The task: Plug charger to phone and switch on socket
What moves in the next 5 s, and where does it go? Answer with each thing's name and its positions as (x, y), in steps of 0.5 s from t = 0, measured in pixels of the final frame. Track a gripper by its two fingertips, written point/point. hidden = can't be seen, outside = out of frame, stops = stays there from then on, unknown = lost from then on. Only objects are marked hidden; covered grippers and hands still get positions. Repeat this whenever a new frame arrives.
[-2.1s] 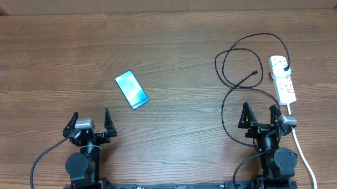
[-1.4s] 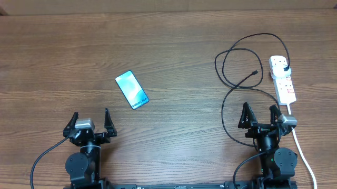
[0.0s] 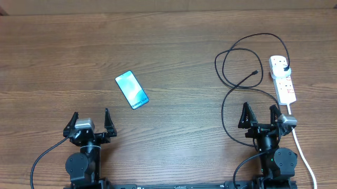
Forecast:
robot's left gripper: (78, 113)/(106, 110) (78, 113)/(106, 110) (78, 114)/(106, 110) (72, 102)/(102, 98) (99, 71)/(127, 68) (122, 81)/(147, 79) (117, 86)/(141, 81) (119, 90)/(141, 80) (119, 92)/(139, 79) (121, 93)/(141, 81) (126, 95)/(142, 87)

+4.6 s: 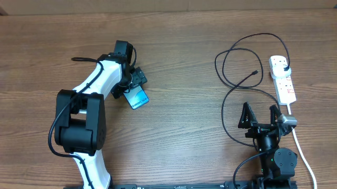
Galaxy smartphone with blue screen: (132, 90) (134, 91) (134, 93) (134, 94) (134, 94) (133, 95) (133, 95) (136, 94) (140, 94) (144, 94) (147, 96)
robot's left gripper: (121, 93)/(140, 83) (126, 95)/(143, 87) (126, 96)/(143, 89) (123, 100)/(145, 91) (123, 101)/(144, 93) (123, 101)/(144, 91) (127, 99)/(141, 91) (131, 99)/(146, 90) (132, 97)/(148, 89) (138, 98)/(154, 91) (142, 101)/(157, 94)

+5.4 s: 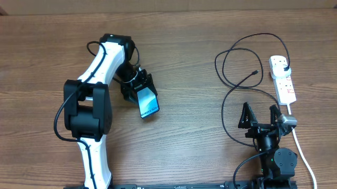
robot's left gripper: (140, 102)/(155, 94) (138, 100)/(152, 91) (136, 101)/(149, 90) (136, 102)/(149, 91) (137, 102)/(150, 91) (138, 103)/(150, 91) (138, 103)/(151, 91) (139, 103)/(151, 91) (139, 102)/(151, 90) (141, 99)/(152, 87) (141, 99)/(153, 87)
robot's right gripper: (247, 104)/(272, 106) (246, 104)/(272, 106) (246, 104)/(272, 106) (247, 104)/(272, 106) (246, 104)/(272, 106) (246, 104)/(272, 106) (247, 104)/(272, 106) (246, 104)/(272, 106) (247, 104)/(272, 106) (233, 109)/(249, 107) (227, 113)/(238, 111)

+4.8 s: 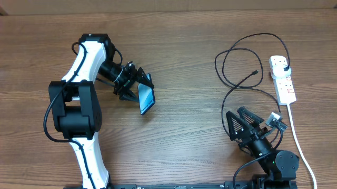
Galaxy smartphone with blue screen: (146, 94) (146, 93) (146, 93) (146, 93) (147, 93) (149, 92) (150, 91) (149, 91) (154, 89) (187, 79) (187, 77)
robot's left gripper: (141, 99)/(152, 87) (141, 99)/(153, 87) (141, 98)/(153, 86) (141, 98)/(153, 86) (141, 98)/(153, 86) (144, 97)/(154, 84) (145, 96)/(155, 83) (145, 95)/(155, 81) (141, 91)/(155, 73) (119, 52)/(137, 42) (70, 100)/(100, 92)
robot's right gripper: (228, 112)/(240, 108) (230, 107)/(242, 110) (202, 95)/(218, 99) (156, 97)/(178, 98) (142, 99)/(164, 99) (139, 94)/(158, 95) (145, 92)/(154, 93) (151, 91)/(153, 91) (155, 89)/(155, 89) (196, 79)/(196, 79) (195, 78)/(195, 78)

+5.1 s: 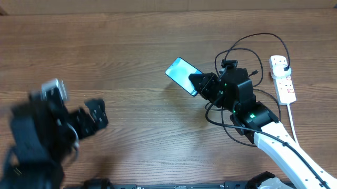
Galaxy smartphone with blue screen: (185, 77) (174, 82) (168, 86) (162, 91) (156, 95) (152, 98) (148, 97) (149, 98) (149, 102) (149, 106) (149, 111)
robot's left gripper: (73, 115)/(102, 102) (114, 112)/(121, 98) (133, 104)/(134, 87) (146, 101)/(145, 83) (148, 98)/(145, 86) (154, 99)/(151, 90) (153, 96)/(152, 94) (153, 99)/(152, 97) (151, 101)/(151, 100) (148, 113)/(148, 113) (149, 110)/(150, 109)
robot's right gripper: (192, 77)/(192, 77) (182, 82)/(182, 82) (173, 84)/(173, 84) (164, 92)/(164, 92) (160, 95)/(160, 95) (157, 98)/(157, 98) (157, 97)/(157, 97) (157, 99)/(157, 99) (156, 98)/(160, 105) (179, 96)/(193, 114) (216, 63)/(236, 80)

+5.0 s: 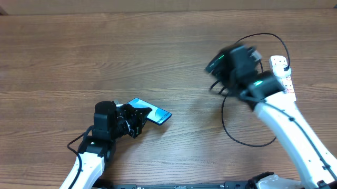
Galaxy smartphone with blue screen: (149, 111) (155, 100) (160, 92) (162, 94) (159, 90) (155, 83) (153, 78) (146, 76) stops
black charger cable: (249, 86) (249, 86) (249, 86) (249, 86) (248, 86) (246, 87) (242, 92) (233, 99) (230, 98) stops
robot's left gripper: (149, 110)/(150, 109) (156, 86)/(156, 86) (160, 91)/(160, 91) (162, 92)/(162, 92) (167, 97)/(167, 96) (156, 89)/(156, 89) (156, 78)/(156, 78) (149, 76)/(149, 76) stops
robot's right gripper: (216, 63)/(236, 80) (247, 67)/(260, 80) (243, 74)/(252, 83) (242, 78)/(245, 81) (244, 79)/(244, 79) (235, 66)/(236, 66) (198, 103)/(198, 103) (175, 125)/(175, 125) (165, 120)/(166, 120) stops

